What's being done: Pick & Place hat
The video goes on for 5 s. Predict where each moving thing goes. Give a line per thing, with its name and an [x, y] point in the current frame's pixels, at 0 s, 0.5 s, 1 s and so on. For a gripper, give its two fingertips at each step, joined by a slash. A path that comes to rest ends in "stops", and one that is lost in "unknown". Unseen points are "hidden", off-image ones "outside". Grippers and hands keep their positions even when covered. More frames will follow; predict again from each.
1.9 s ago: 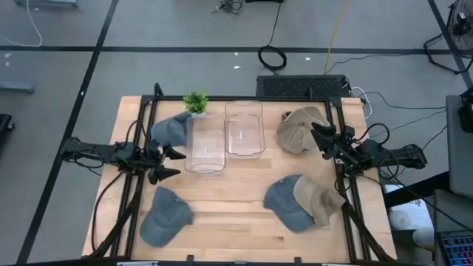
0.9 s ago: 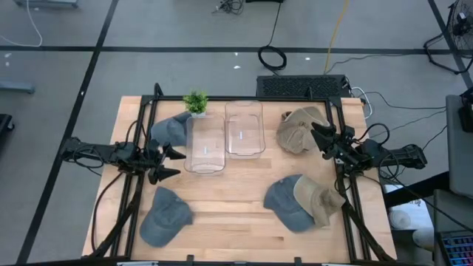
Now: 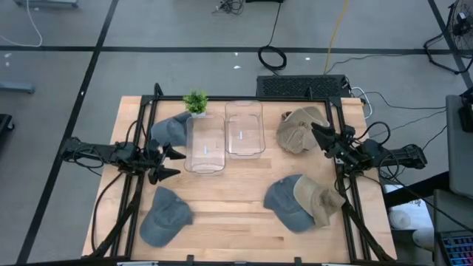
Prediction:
robot's right gripper: [307, 133]/[308, 128] [307, 133]/[310, 125] [308, 120]/[318, 109] [316, 95]/[332, 86] [323, 81]/[345, 73] [309, 85]/[331, 77] [314, 79]/[336, 69] [301, 69]/[321, 53] [293, 74]/[307, 58] [292, 84]/[304, 69] [289, 91]/[300, 79]

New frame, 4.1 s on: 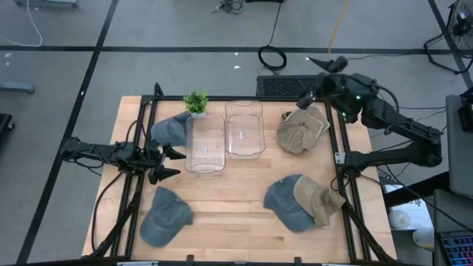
robot's right gripper: [293, 76]/[307, 60] [291, 85]/[302, 70] [287, 96]/[298, 84] [287, 112]/[297, 101] [286, 119]/[294, 106] [289, 133]/[296, 119] [290, 146]/[296, 132] [284, 147]/[290, 134] [284, 152]/[290, 139] [283, 156]/[289, 143] [286, 155]/[291, 145]

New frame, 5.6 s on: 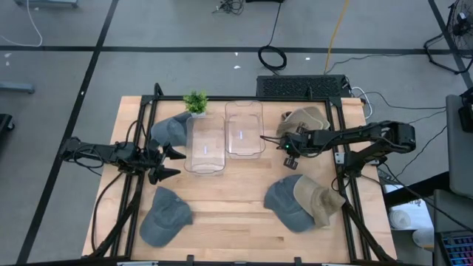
tan baseball cap: [302, 130] [301, 127] [302, 126] [302, 120] [304, 108] [306, 94] [302, 84] [287, 83] [268, 84] [256, 87] [250, 92]
robot's right gripper: [288, 149]/[288, 148] [288, 140]/[288, 140] [295, 132]/[295, 132] [301, 120]/[301, 120] [306, 103]/[306, 103] [313, 86]/[313, 86] [315, 68]/[315, 68] [297, 66]/[297, 66] [269, 64]/[269, 64] [257, 68]/[257, 68] [253, 69]/[253, 69]

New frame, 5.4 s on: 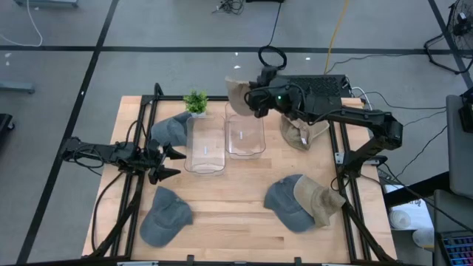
tan baseball cap: [245, 96] [244, 103] [243, 109] [242, 115] stops
robot's right gripper: [249, 84]/[249, 84] [244, 94]/[244, 94] [244, 102]/[244, 99] [248, 98]/[250, 86] [251, 95]/[255, 82] [256, 90]/[263, 77] [265, 88]/[275, 75] [268, 96]/[279, 83] [279, 122]/[289, 111] [298, 140]/[309, 134] [301, 155]/[315, 153]

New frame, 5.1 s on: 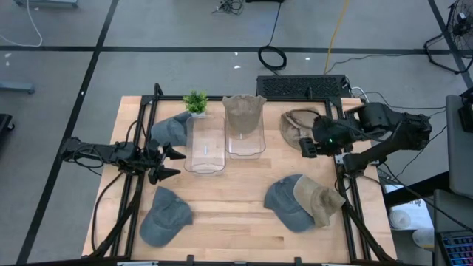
robot's right gripper: [302, 157]/[316, 155] [308, 180]/[324, 179] [322, 197]/[338, 196] [323, 202]/[338, 199] [318, 205]/[332, 201] [315, 208]/[328, 203] [313, 212]/[325, 207] [313, 213]/[324, 207] [316, 215]/[324, 211] [320, 213]/[323, 211] [322, 212]/[322, 212]

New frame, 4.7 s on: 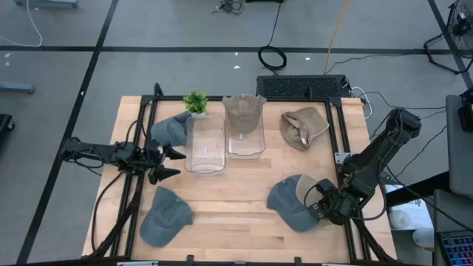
tan baseball cap: [320, 199] [323, 187] [326, 176] [311, 166] [295, 157] [270, 146] [254, 137] [248, 131] [242, 124] [243, 120] [245, 119]
robot's left gripper: [185, 158]/[179, 172] [185, 158]/[179, 172] [185, 158]/[179, 172] [185, 158]/[179, 172] [185, 158]/[180, 172] [185, 153]/[181, 167] [184, 150]/[178, 157] [181, 146]/[169, 139] [181, 140]/[171, 133] [193, 134]/[185, 125] [210, 131]/[206, 122]
robot's right gripper: [322, 212]/[322, 211] [323, 211]/[323, 211] [335, 186]/[335, 186] [328, 177]/[328, 177] [310, 165]/[310, 165] [279, 155]/[279, 155] [261, 146]/[261, 146] [260, 137]/[260, 137] [257, 134]/[257, 134] [258, 132]/[258, 132] [262, 132]/[262, 132]

